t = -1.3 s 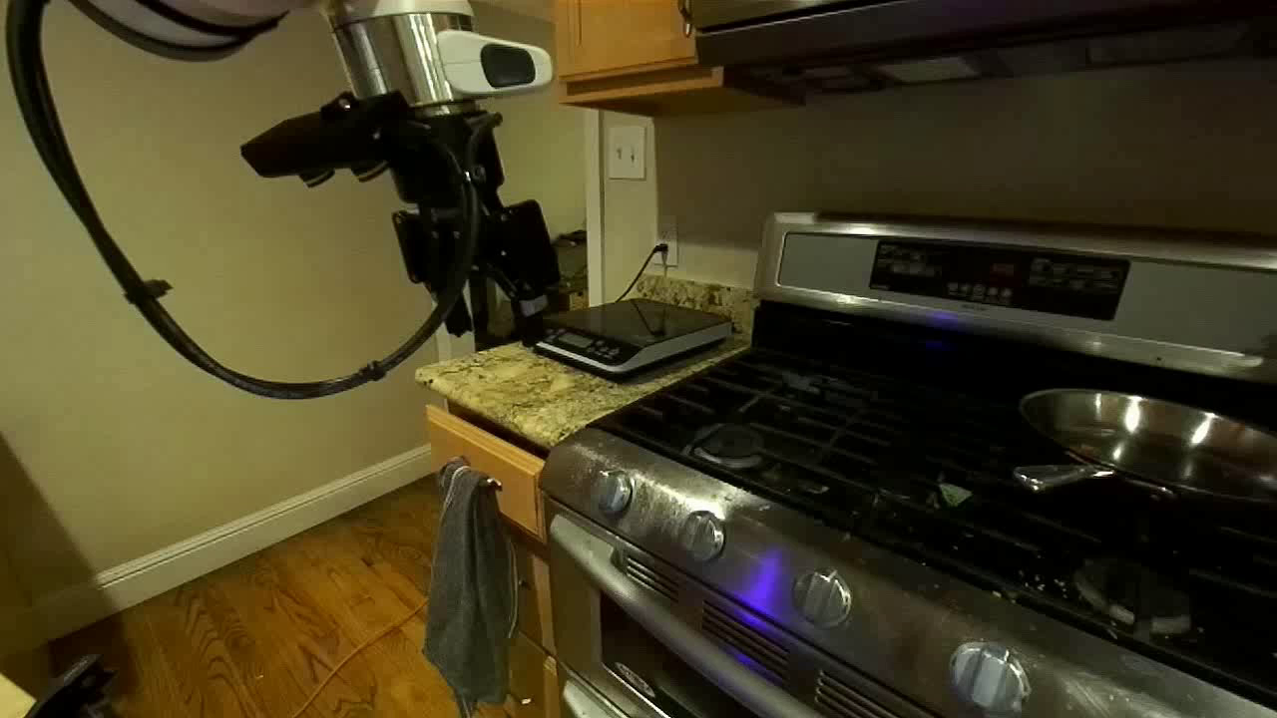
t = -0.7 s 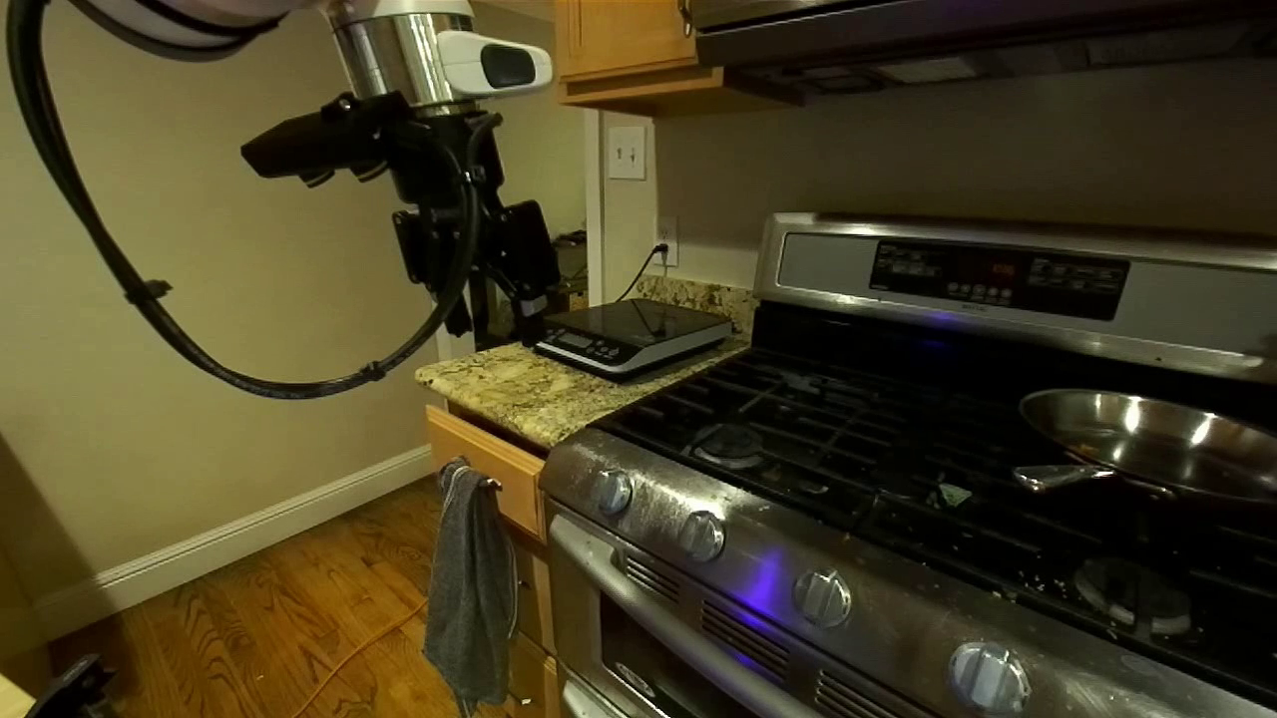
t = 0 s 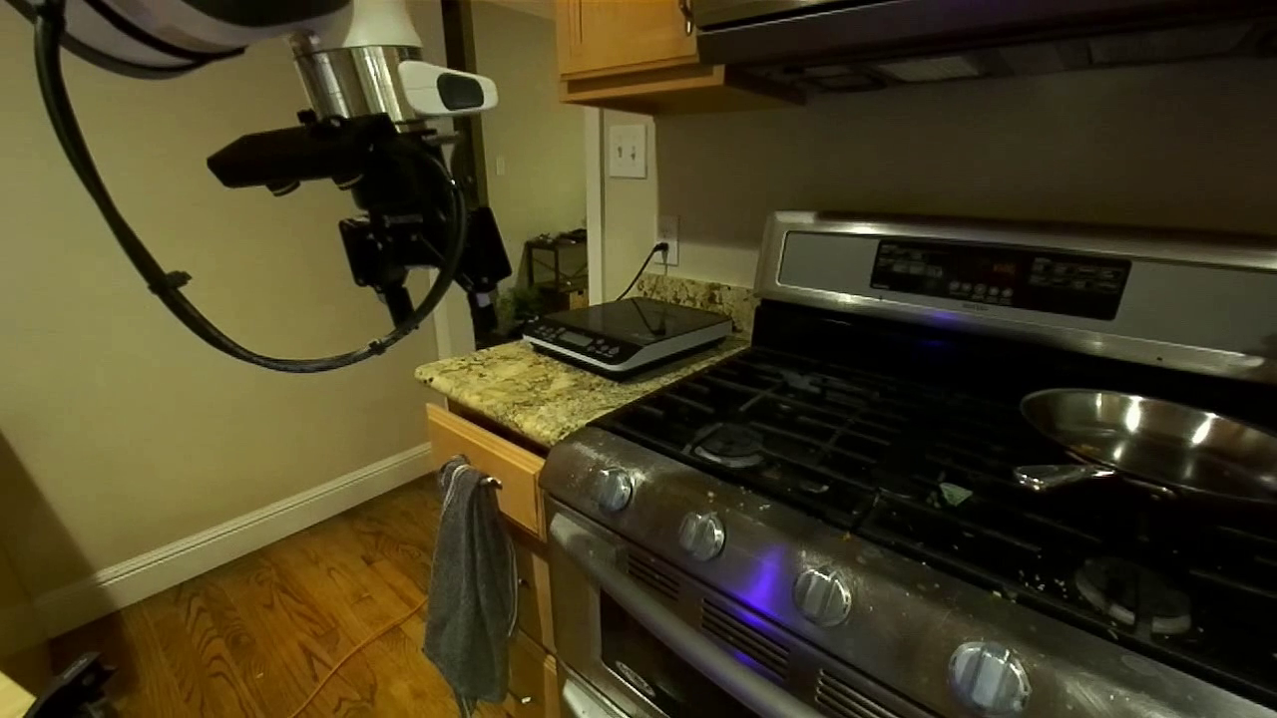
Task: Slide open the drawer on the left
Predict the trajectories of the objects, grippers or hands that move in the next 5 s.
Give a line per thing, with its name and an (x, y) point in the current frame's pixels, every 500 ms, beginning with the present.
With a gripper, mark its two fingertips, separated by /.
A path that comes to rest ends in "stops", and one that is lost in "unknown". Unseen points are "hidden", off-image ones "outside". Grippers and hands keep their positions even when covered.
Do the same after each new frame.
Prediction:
gripper: (486, 331)/(412, 330) (417, 343)/(338, 341) (414, 344)/(333, 343) (402, 373)/(324, 377) (388, 406)/(315, 421) (388, 410)/(315, 425) (392, 409)/(321, 432) (408, 416)/(344, 446) (433, 420)/(377, 452) (434, 422)/(378, 455) (449, 442)/(398, 476)

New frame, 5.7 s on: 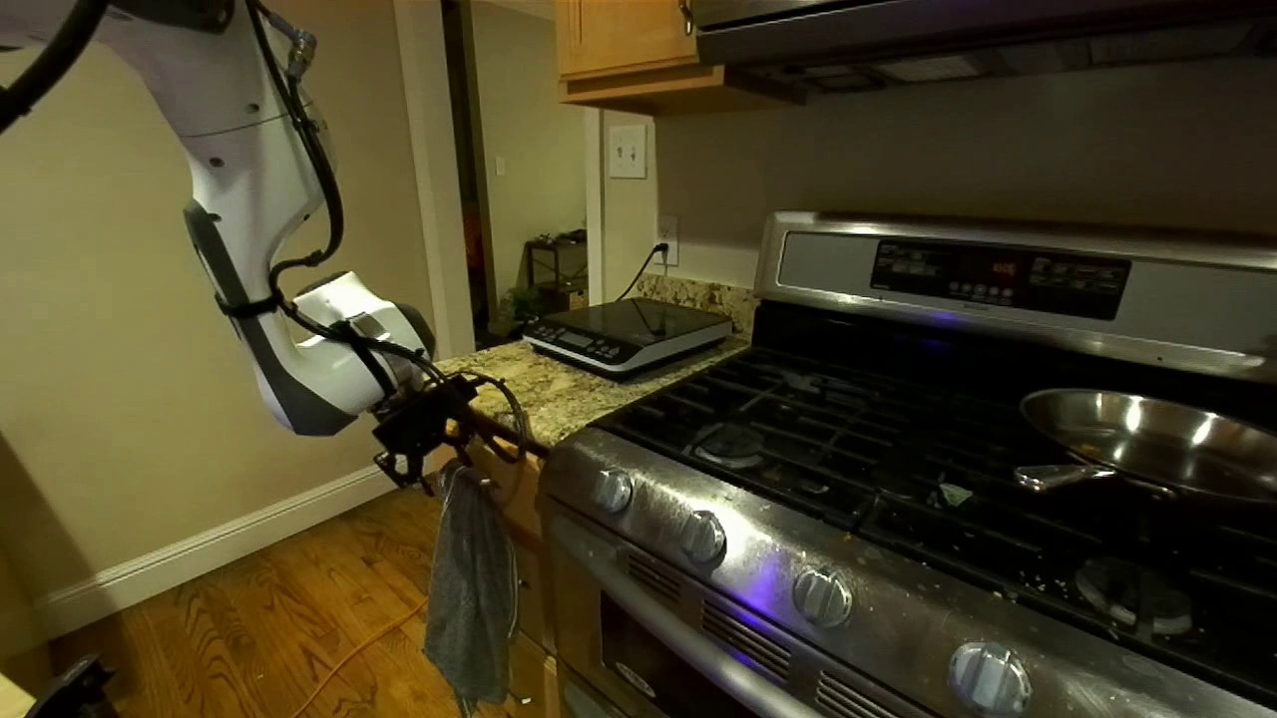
wooden drawer: (489, 471) (489, 471) (489, 471) (483, 480) (467, 493) (465, 495) (460, 497) (439, 506) (417, 517) stops
gray towel: (469, 590) (464, 592) (463, 592) (443, 603) (401, 618) (398, 620) (393, 622) (360, 628) (319, 634) stops
gripper: (467, 465)/(432, 493) (471, 470)/(459, 480) (468, 471)/(459, 479) (444, 482)/(434, 490) (398, 503)/(388, 512) (402, 500)/(392, 509) (395, 504)/(385, 513) (348, 525)/(336, 535) (302, 539)/(268, 568) (268, 500)/(203, 553) (252, 497)/(181, 553)

